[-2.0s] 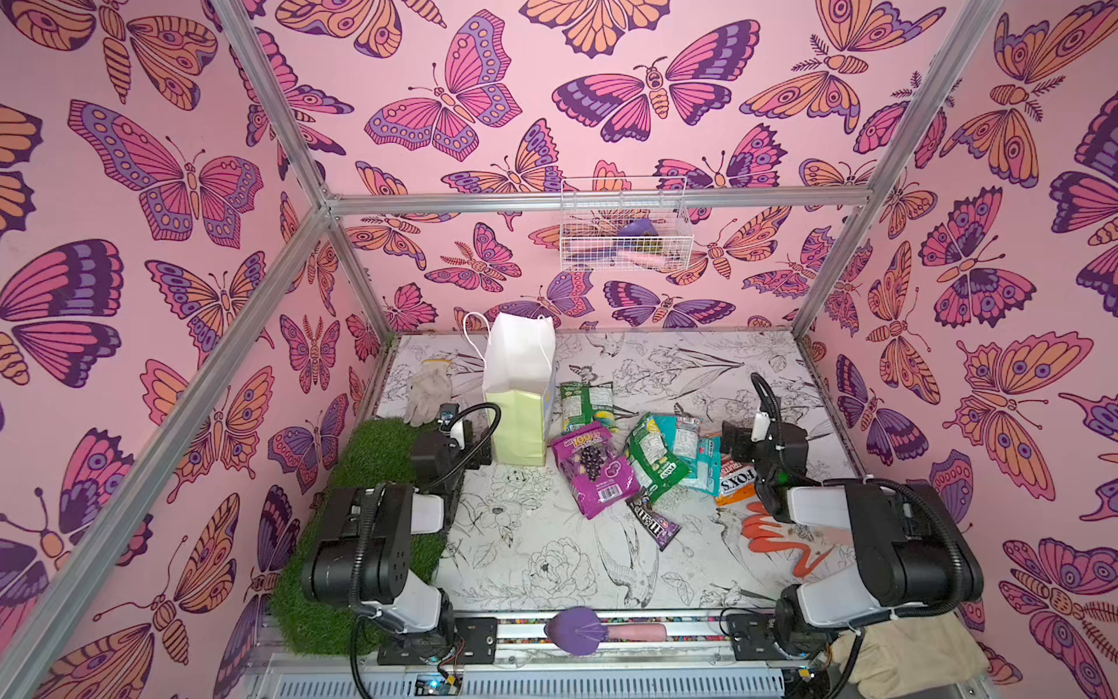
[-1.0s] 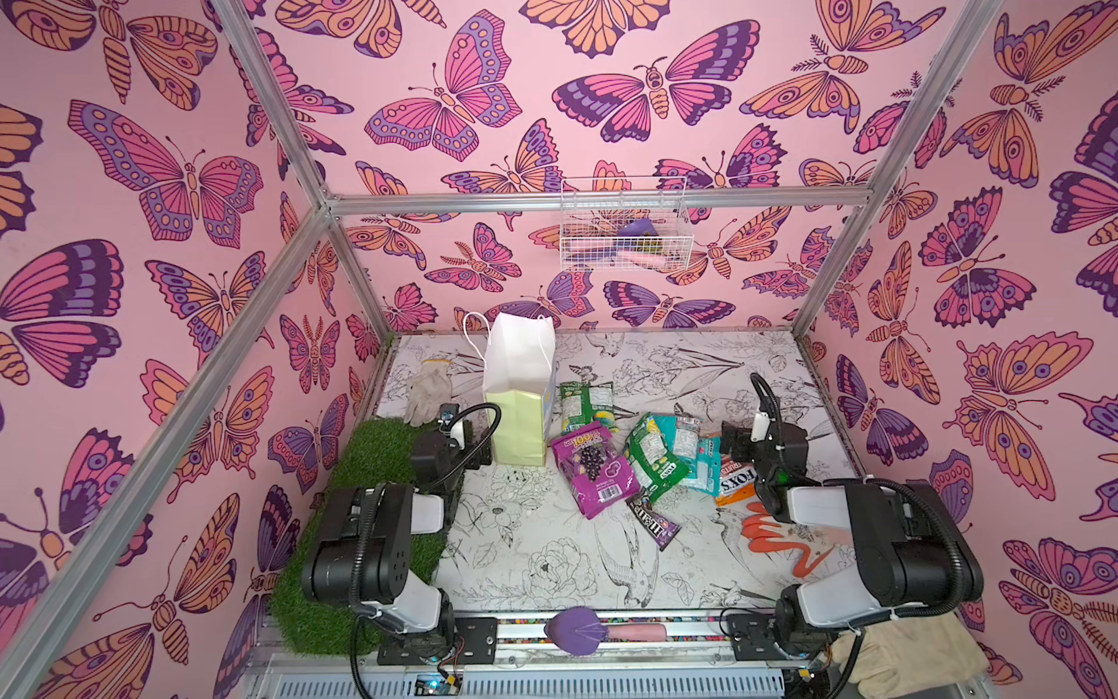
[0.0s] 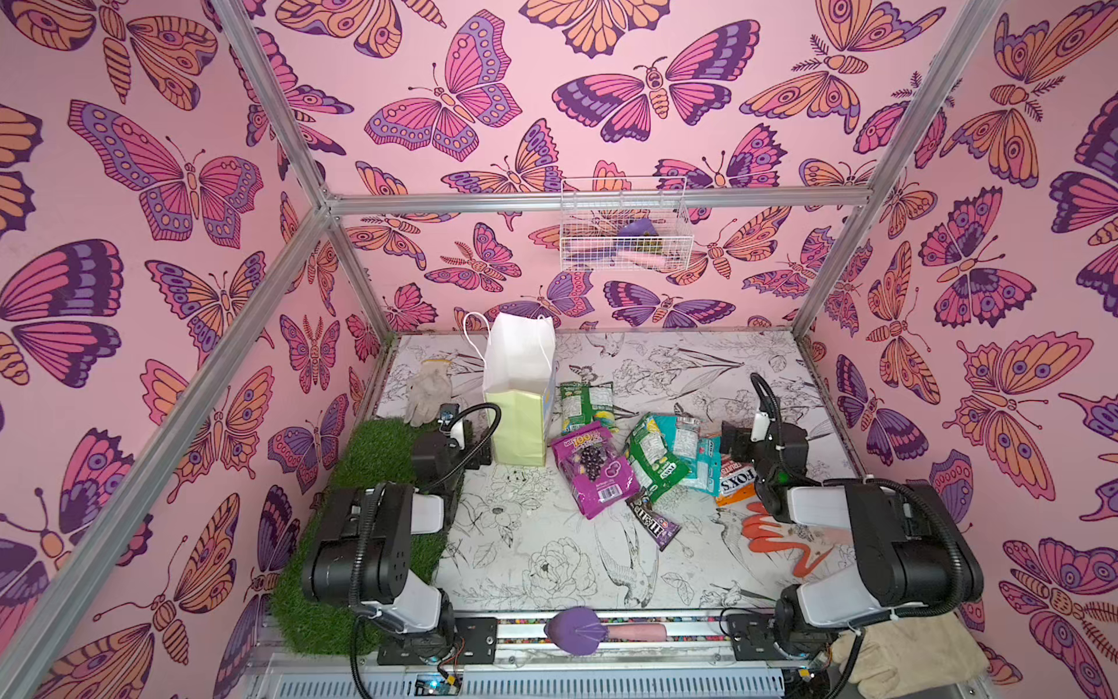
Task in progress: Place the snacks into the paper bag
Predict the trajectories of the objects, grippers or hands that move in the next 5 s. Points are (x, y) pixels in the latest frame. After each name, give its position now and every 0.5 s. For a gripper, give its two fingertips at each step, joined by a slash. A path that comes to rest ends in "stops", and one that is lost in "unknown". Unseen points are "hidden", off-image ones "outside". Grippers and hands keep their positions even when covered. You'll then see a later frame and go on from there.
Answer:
left gripper: (468, 425)/(458, 423) (468, 425)/(458, 423) (456, 404)/(446, 405) (444, 383)/(435, 386) (468, 397)/(459, 398) (486, 433)/(477, 435) (489, 454)/(480, 456) stops
right gripper: (725, 423)/(721, 446) (725, 423)/(721, 446) (737, 415)/(732, 436) (749, 407)/(742, 426) (737, 416)/(737, 435) (723, 430)/(730, 449) (702, 435)/(713, 454) (680, 446)/(688, 463) (659, 451)/(666, 468) (648, 451)/(655, 470) (641, 455)/(649, 474)

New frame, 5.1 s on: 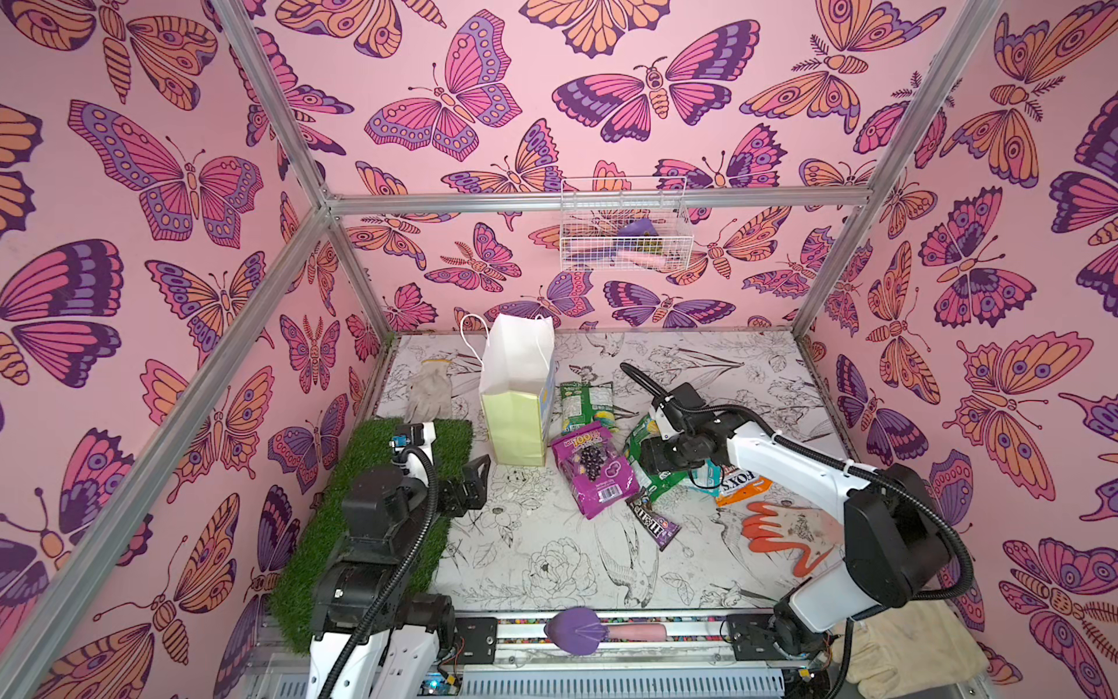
green snack packet: (657, 460) (652, 460) (653, 458) (657, 453) (661, 447) (660, 433) (653, 415) (631, 394) (595, 380) (559, 365) (528, 350)
right gripper: (639, 456)/(648, 475) (645, 465)/(651, 477) (650, 465)/(653, 474) (657, 461)/(660, 470) (662, 457)/(665, 466) (662, 442)/(665, 451) (655, 419)/(659, 427) (635, 399)/(638, 406) (603, 387)/(606, 394) (569, 375)/(572, 382) (538, 358)/(541, 365)

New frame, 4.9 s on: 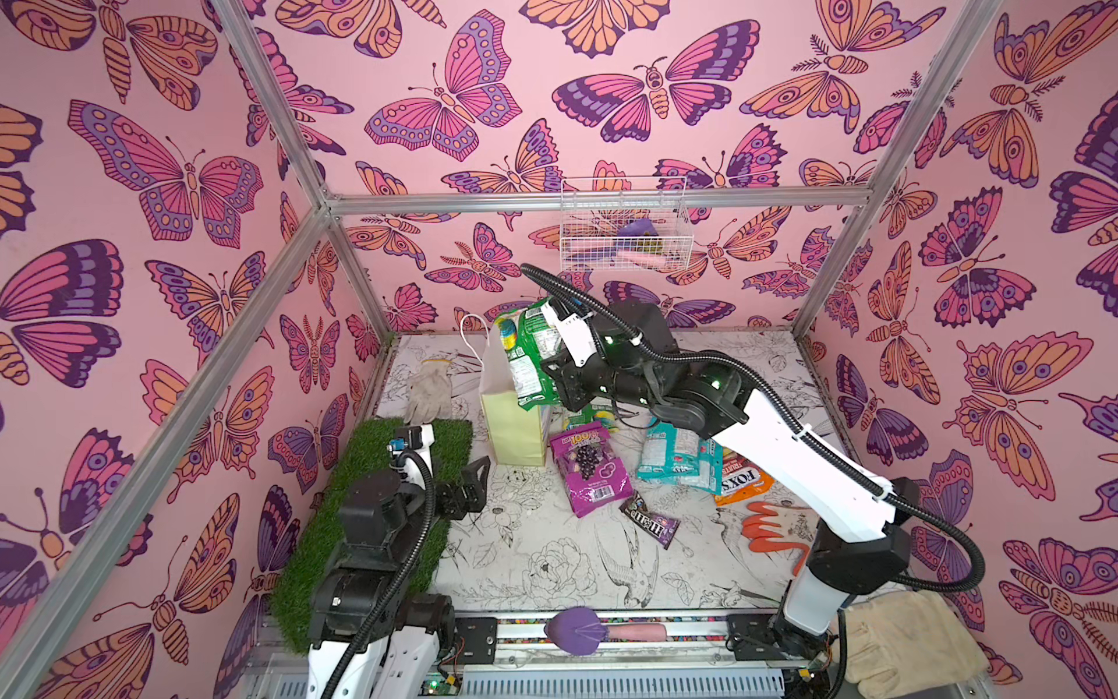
green snack packet: (531, 353) (514, 337) (514, 334) (519, 348) (519, 356) hidden hidden hidden hidden hidden hidden
right gripper: (542, 362)/(545, 369) (522, 344)/(526, 351) (515, 346)/(519, 353) (510, 357)/(515, 362) (509, 360)/(514, 366) stops

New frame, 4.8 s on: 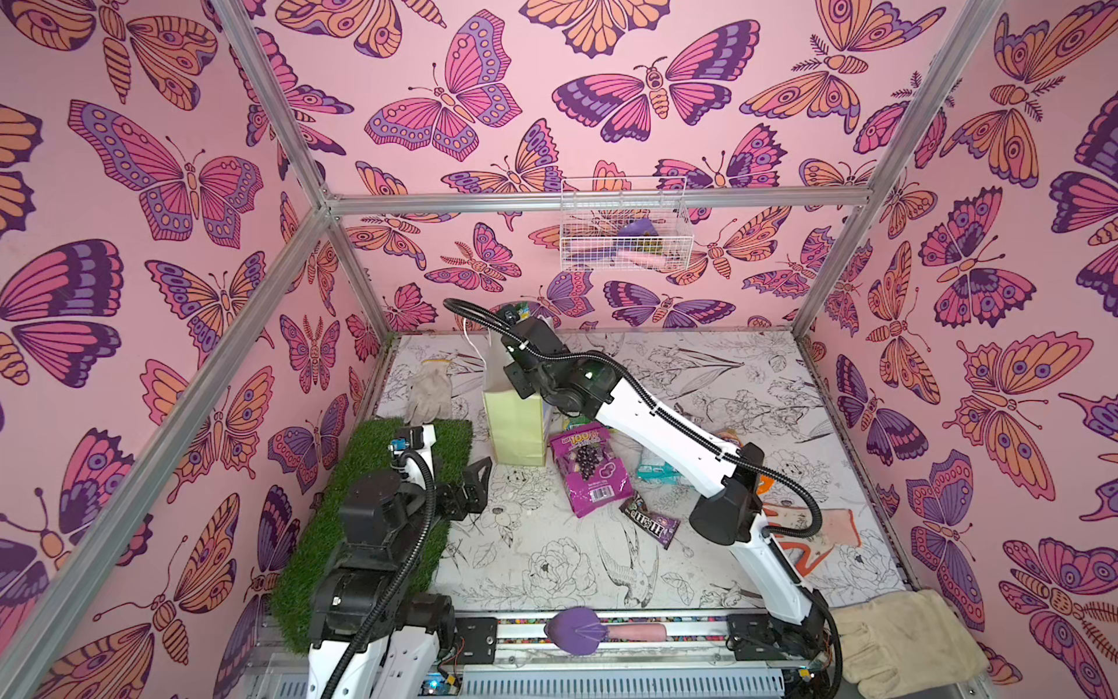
right gripper: (510, 369)/(515, 372) (510, 369)/(515, 373) (514, 367)/(514, 380) (519, 364)/(514, 385) (519, 359)/(514, 382) (519, 358)/(521, 381) (533, 365)/(542, 390) (564, 384)/(573, 409) (601, 400)/(610, 428) (607, 411)/(613, 440) (613, 422)/(617, 451)

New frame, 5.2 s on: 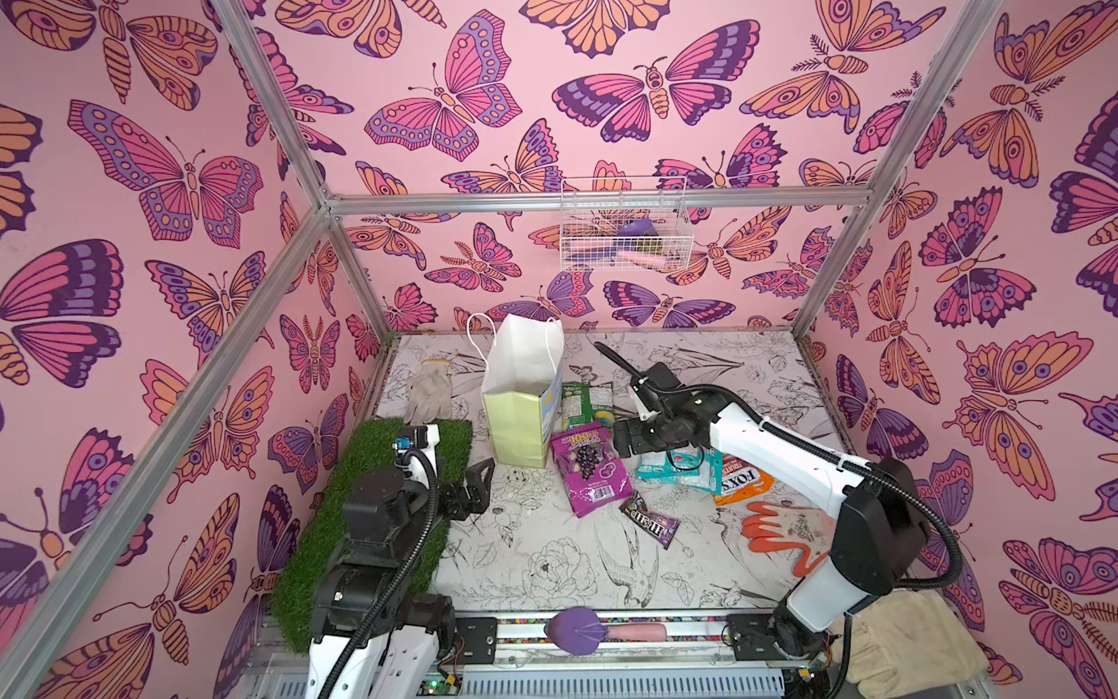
right gripper: (615, 426)/(618, 456) (613, 432)/(616, 462) (609, 437)/(611, 465) (607, 439)/(609, 465) (604, 442)/(604, 467) (604, 444)/(603, 467) (603, 454)/(603, 465) (605, 457)/(606, 465) (609, 458)/(611, 465) (613, 457)/(615, 464) (615, 451)/(617, 457)

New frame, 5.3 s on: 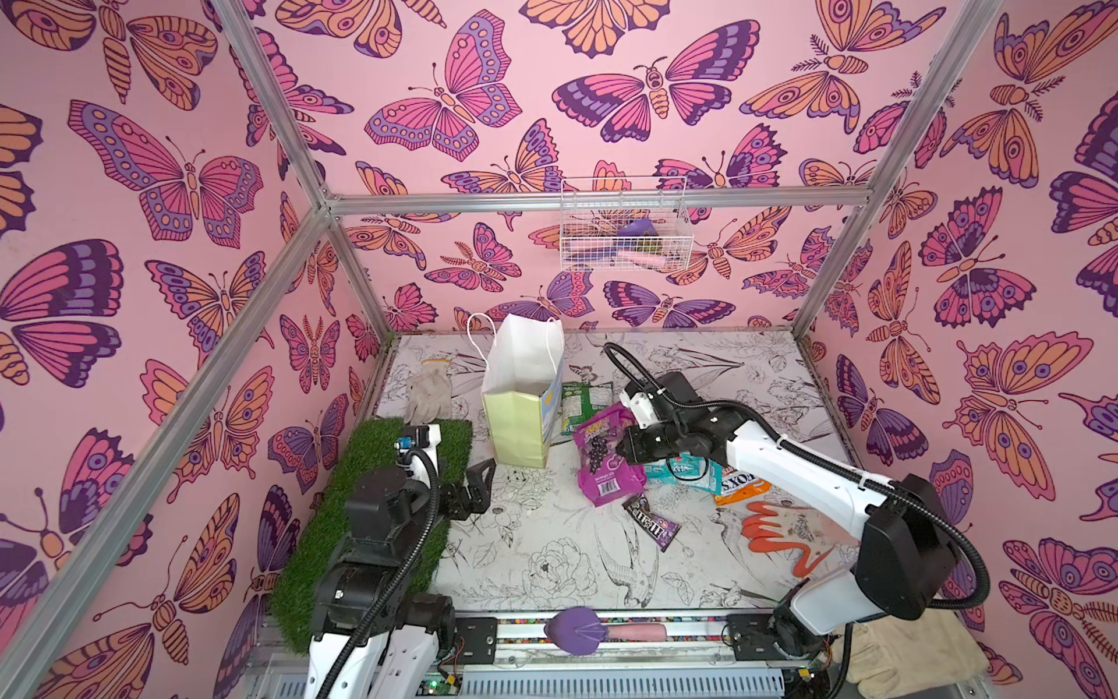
purple grape snack packet: (608, 454) (609, 449) (610, 442) (611, 434) (611, 426) (611, 412) (608, 398) (600, 380) (588, 368) (570, 357) (556, 349)
right gripper: (617, 447)/(618, 453) (618, 442)/(620, 447) (619, 436)/(620, 441) (619, 428)/(621, 434) (620, 421)/(622, 426) (619, 408)/(621, 413) (616, 392)/(618, 398) (609, 375)/(610, 380) (597, 362)/(599, 367) (579, 349)/(581, 354) (564, 339)/(566, 344)

